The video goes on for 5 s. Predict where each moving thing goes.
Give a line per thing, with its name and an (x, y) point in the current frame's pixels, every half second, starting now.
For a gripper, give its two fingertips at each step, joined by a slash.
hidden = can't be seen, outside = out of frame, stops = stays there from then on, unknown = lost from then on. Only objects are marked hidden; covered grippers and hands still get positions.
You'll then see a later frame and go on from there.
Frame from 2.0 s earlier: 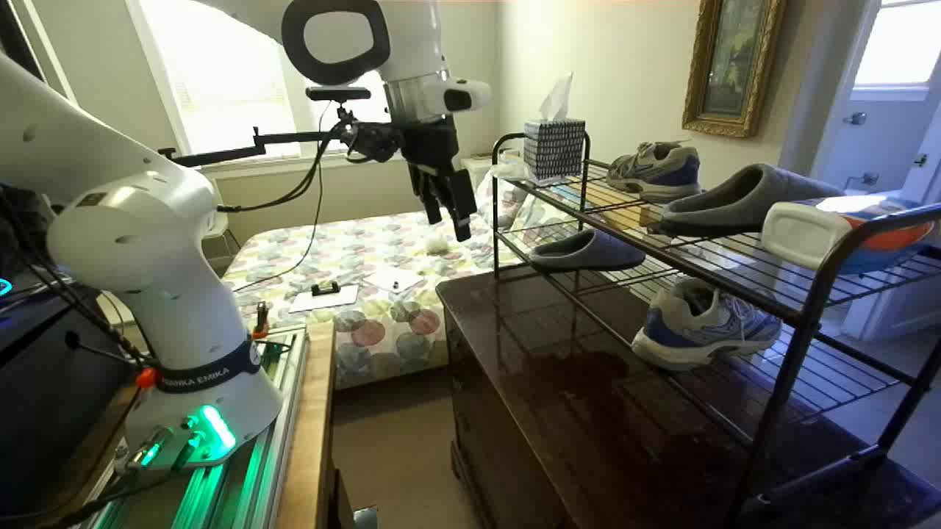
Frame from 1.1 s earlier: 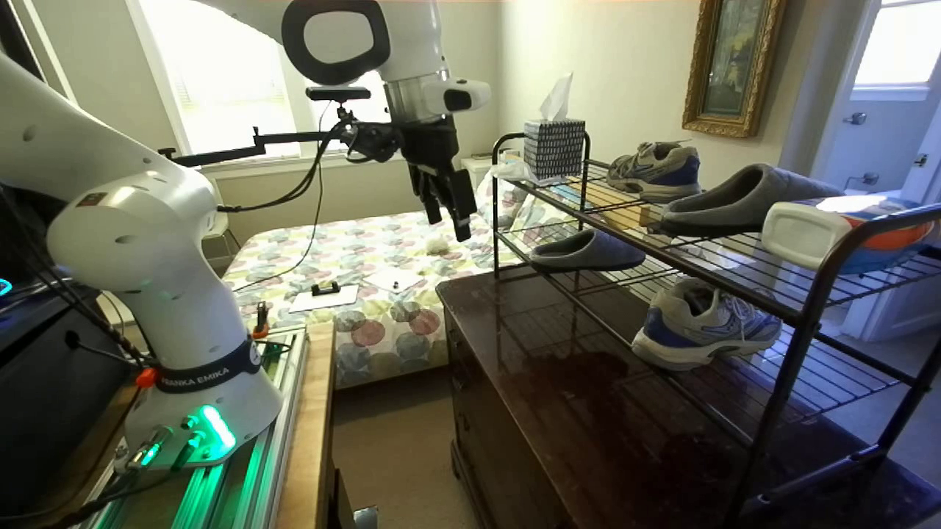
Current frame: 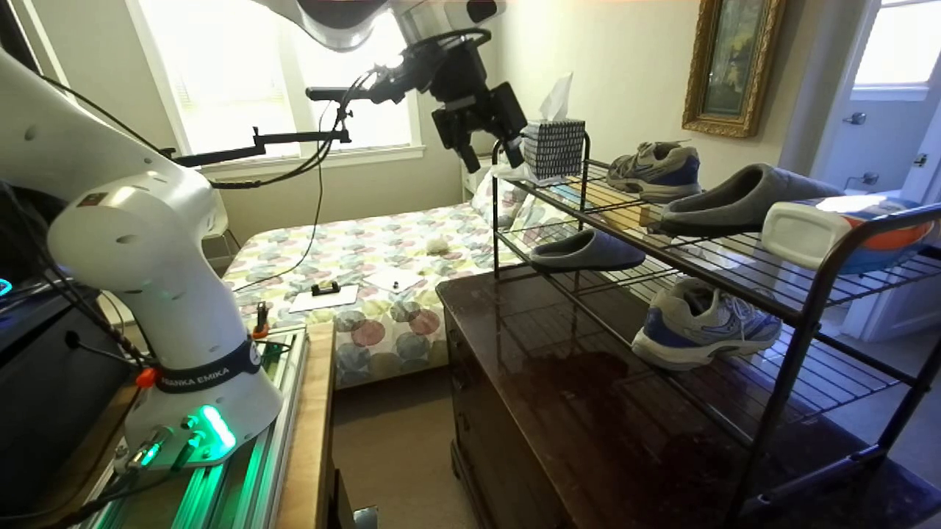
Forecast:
gripper: (518, 167)/(478, 172) (575, 83)/(524, 110) (605, 71)/(553, 101) (622, 81)/(572, 108) (612, 107)/(566, 131) (639, 118)/(594, 141) (660, 125)/(616, 145) (674, 122)/(628, 143) (685, 136)/(634, 151) (719, 145)/(665, 159) (702, 168)/(652, 175)

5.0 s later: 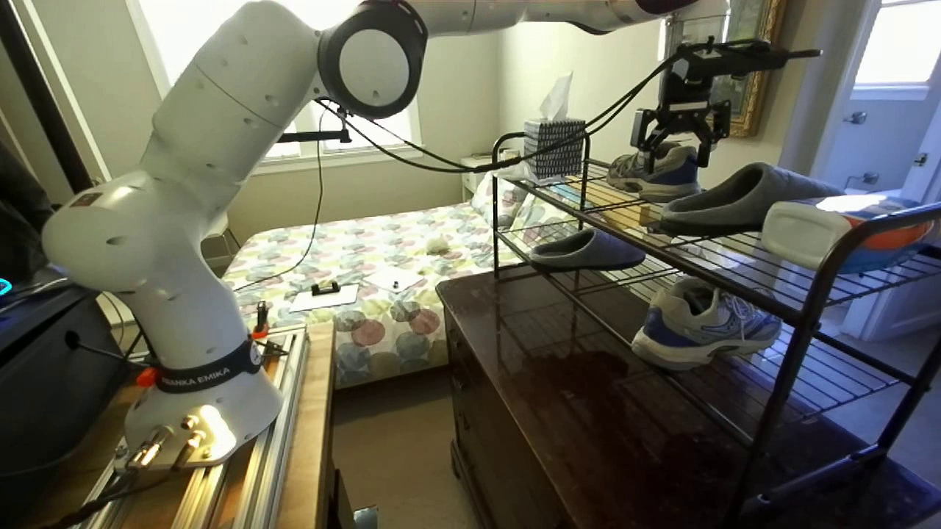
grey and blue sneaker: (654, 172) (656, 172) (656, 172) (655, 172) (654, 173) (653, 173) (653, 173) (654, 173) (655, 173) (649, 169) (628, 148)
gripper: (702, 168)/(652, 175) (710, 167)/(659, 175) (720, 168)/(666, 180) (723, 161)/(669, 175) (711, 160)/(663, 173) (688, 164)/(638, 169) (696, 160)/(641, 167) (701, 158)/(650, 168) (693, 162)/(658, 169) (682, 161)/(652, 166) (657, 120)/(625, 124)

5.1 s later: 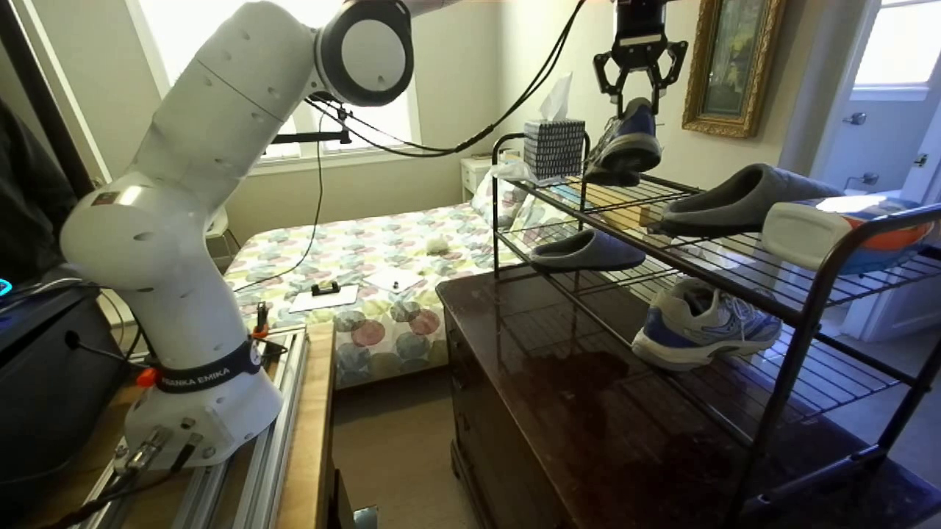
grey and blue sneaker: (625, 145) (624, 143) (626, 154) (628, 179) stops
gripper: (655, 114)/(623, 118) (653, 109)/(622, 114) (657, 128)/(625, 131) (664, 151)/(626, 153) (673, 127)/(614, 133) (685, 117)/(624, 128) (684, 131)/(629, 142) (673, 153)/(634, 158) (675, 163)/(650, 166) (667, 177)/(646, 175) (666, 178)/(646, 175)

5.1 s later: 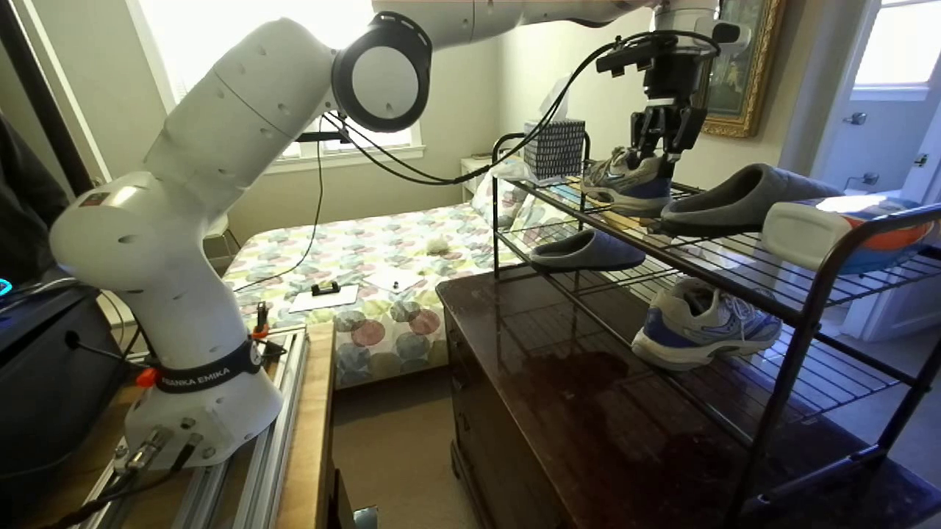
grey and blue sneaker: (629, 182) (629, 182) (628, 182) (626, 183) (626, 175) (633, 149) (646, 139) (647, 138) (645, 121) (626, 103) (582, 152)
gripper: (666, 178)/(646, 175) (666, 178)/(647, 176) (668, 178)/(651, 176) (665, 180)/(657, 179) (640, 172)/(635, 172) (632, 139)/(632, 138) (630, 129)/(632, 128) (631, 128)/(634, 128) (628, 104)/(630, 104) (603, 79)/(607, 81) (550, 130)/(556, 131)

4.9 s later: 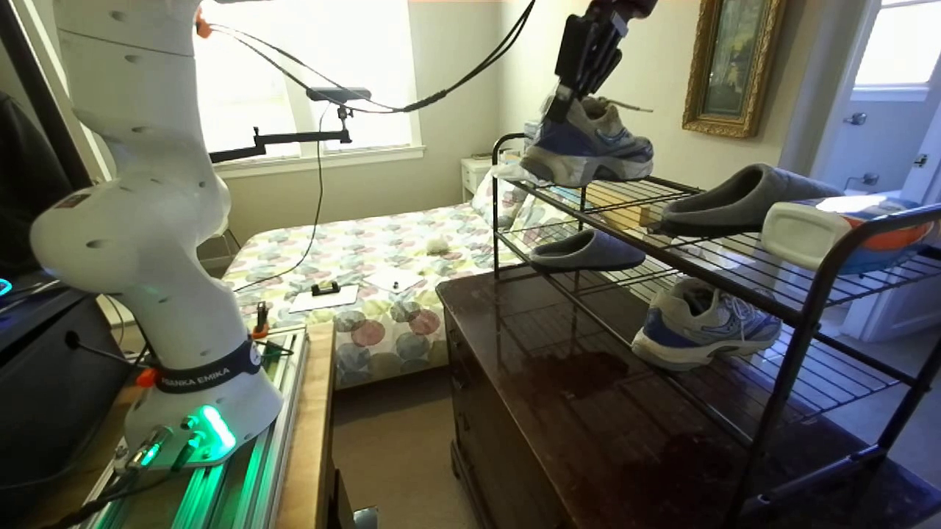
grey and blue sneaker: (585, 147) (573, 168) (564, 181) (548, 206) (523, 215) (507, 214) (510, 223) (513, 232) (535, 244) (562, 256) (590, 269)
gripper: (556, 121)/(561, 123) (554, 138)/(557, 141) (574, 142)/(572, 148) (581, 155)/(575, 165) (523, 161)/(522, 170) (486, 160)/(491, 165) (480, 165)/(488, 168) (468, 198)/(476, 201) (485, 221)/(494, 223) (505, 243)/(515, 244) (528, 254)/(538, 254)

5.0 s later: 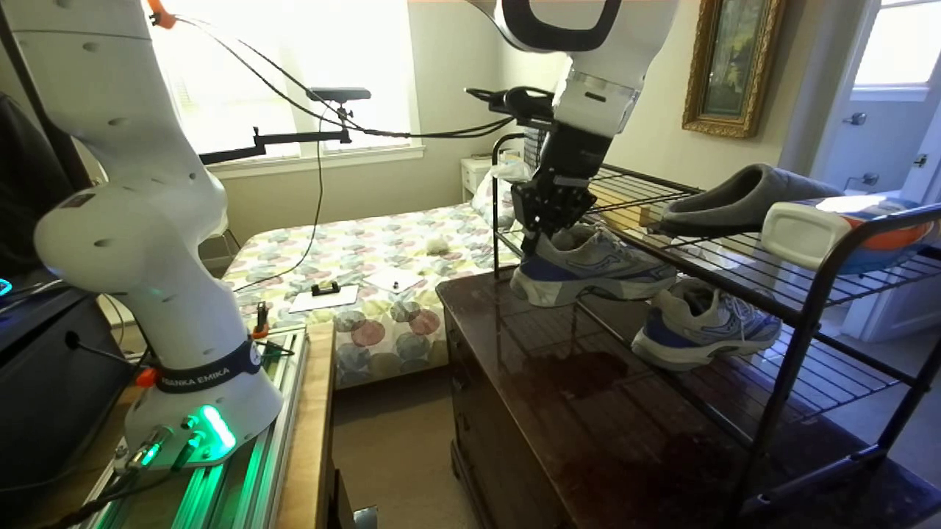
grey and blue sneaker: (590, 269) (596, 281) (595, 294) (593, 300) (601, 300) (608, 300) (616, 297) (620, 292) (624, 287) (614, 295) (610, 298)
gripper: (528, 254)/(538, 254) (539, 273)/(548, 272) (537, 295)/(546, 292) (536, 297)/(545, 295) (546, 299)/(555, 296) (557, 303)/(566, 299) (566, 302)/(575, 298) (573, 294)/(581, 290) (574, 291)/(582, 287) (570, 292)/(585, 285) (554, 297)/(590, 282)

